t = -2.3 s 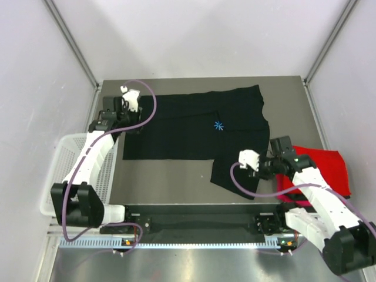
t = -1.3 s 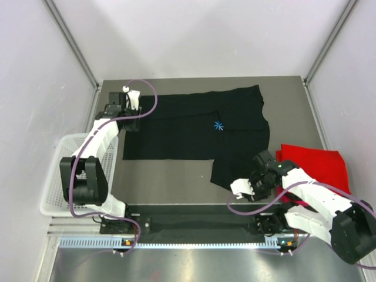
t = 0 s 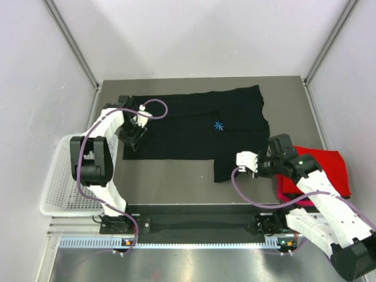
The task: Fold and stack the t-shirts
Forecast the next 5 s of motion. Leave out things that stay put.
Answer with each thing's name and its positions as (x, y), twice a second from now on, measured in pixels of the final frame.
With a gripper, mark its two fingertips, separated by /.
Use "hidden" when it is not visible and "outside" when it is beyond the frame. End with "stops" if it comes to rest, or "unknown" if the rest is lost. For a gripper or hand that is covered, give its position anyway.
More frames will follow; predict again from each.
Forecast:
black t-shirt: (203, 127) (203, 127) (203, 127) (203, 127) (203, 127) (205, 123) (203, 119) (202, 115) stops
robot's left gripper: (130, 147)/(136, 150) (124, 150)/(130, 155) (126, 156)/(130, 161) (123, 157)/(126, 161) (126, 160)/(126, 160) (128, 142)/(128, 142) (125, 139)/(125, 139) (129, 130)/(129, 130) (128, 124)/(128, 124) (128, 123)/(128, 123) (127, 113)/(131, 116)
robot's right gripper: (253, 169)/(253, 169) (252, 169)/(252, 169) (251, 169)/(251, 169) (250, 168)/(250, 168) (250, 168)/(250, 167) (255, 151)/(255, 150) (263, 122)/(263, 122) (253, 92)/(253, 92) (248, 84)/(248, 84) (247, 82)/(247, 82) (245, 87)/(251, 83)

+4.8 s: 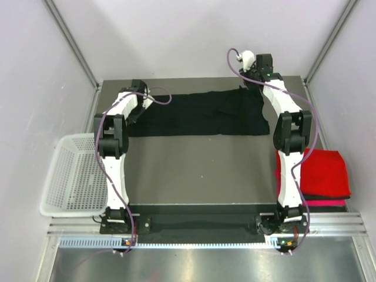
robot's left gripper: (126, 121)/(129, 123) (136, 119)/(139, 122) (137, 128)/(139, 130) stops
robot's right gripper: (245, 84)/(248, 82) (242, 91)/(247, 88) (237, 111)/(241, 108) (234, 116)/(238, 113) (234, 113)/(234, 113) (221, 90)/(227, 85) (229, 103)/(234, 98) (230, 116)/(234, 112) (235, 113)/(235, 112) (217, 94)/(220, 90) (227, 107)/(232, 100)

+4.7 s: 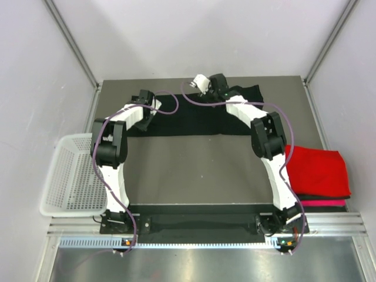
black t-shirt: (201, 113) (201, 113) (201, 113) (201, 113) (201, 113) (201, 113) (201, 113) (202, 114) (204, 118) (205, 122) (206, 124)
robot's left gripper: (137, 129)/(139, 130) (138, 123)/(141, 126) (133, 127)/(137, 131) (132, 130)/(135, 134) (132, 131)/(134, 135) (129, 134)/(133, 140) (127, 135)/(132, 141) (129, 138)/(129, 138) (138, 158)/(138, 158) (137, 160)/(137, 160) (146, 165)/(146, 165)
robot's right gripper: (212, 99)/(216, 93) (236, 98)/(243, 91) (257, 116)/(266, 112) (253, 127)/(262, 123) (253, 128)/(261, 124) (252, 127)/(261, 123) (251, 128)/(260, 124) (251, 129)/(260, 125) (255, 123)/(265, 120) (256, 117)/(265, 116) (259, 113)/(260, 113)

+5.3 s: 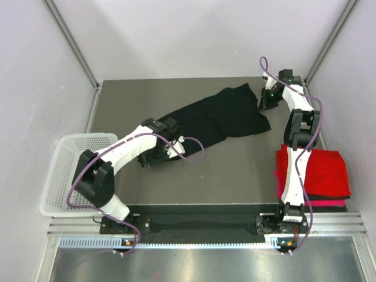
black t-shirt: (206, 124) (206, 124) (206, 124) (206, 124) (207, 126) (209, 135) (210, 144) stops
robot's left gripper: (146, 166)/(146, 166) (146, 166)/(146, 166) (146, 166)/(146, 166) (147, 166)/(147, 166) (153, 172)/(153, 172) (178, 197)/(178, 197) (203, 208)/(203, 210) (218, 142)/(220, 149) (188, 111)/(193, 111) (192, 107)/(196, 105) (204, 105)/(206, 104)
robot's right gripper: (258, 111)/(258, 111) (255, 110)/(261, 110) (253, 111)/(259, 111) (250, 111)/(253, 111) (253, 106)/(253, 106) (249, 95)/(250, 95) (237, 88)/(237, 88) (239, 82)/(248, 79) (249, 83)/(260, 79) (249, 109)/(259, 105) (257, 115)/(268, 111)

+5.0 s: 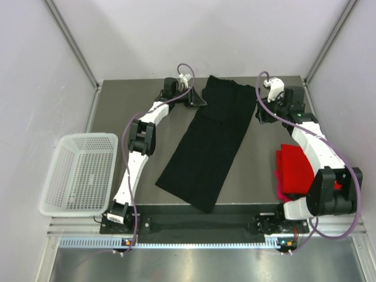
black t-shirt: (209, 145) (208, 144) (202, 140) stops
robot's left gripper: (204, 105)/(206, 104) (204, 103)/(204, 103) (188, 102)/(188, 102) (179, 108)/(183, 108) (157, 150)/(161, 151) (149, 171)/(154, 173) (153, 177)/(156, 178) (156, 179)/(160, 179) (157, 180)/(161, 180) (158, 182)/(162, 182) (159, 183)/(162, 183)
robot's right gripper: (257, 115)/(268, 111) (262, 116)/(273, 113) (261, 115)/(272, 112) (252, 126)/(262, 124) (229, 156)/(233, 148) (233, 182)/(232, 173) (223, 184)/(222, 175) (222, 191)/(219, 181) (217, 203)/(212, 194) (220, 206)/(215, 198) (217, 205)/(212, 197)

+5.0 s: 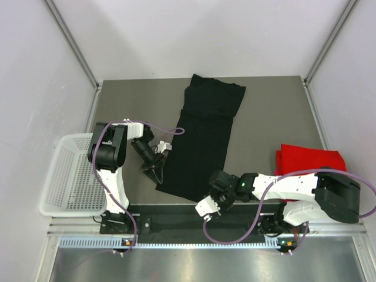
black t-shirt: (201, 140) (201, 140) (202, 137) (205, 124) (206, 120) (207, 118) stops
robot's left gripper: (159, 183)/(162, 183) (159, 184)/(159, 184) (161, 178)/(161, 178) (169, 141)/(169, 141) (177, 126)/(177, 126) (180, 118)/(180, 118) (181, 113)/(181, 113) (182, 109)/(182, 109) (176, 104)/(180, 106) (167, 122)/(175, 124) (166, 136)/(175, 137)
robot's right gripper: (218, 205)/(213, 198) (214, 204)/(211, 200) (215, 192)/(215, 191) (221, 162)/(221, 161) (223, 138)/(223, 137) (224, 129)/(224, 129) (226, 123)/(226, 122) (227, 119)/(227, 119) (230, 116)/(235, 108) (228, 146)/(230, 138) (222, 161)/(222, 152)

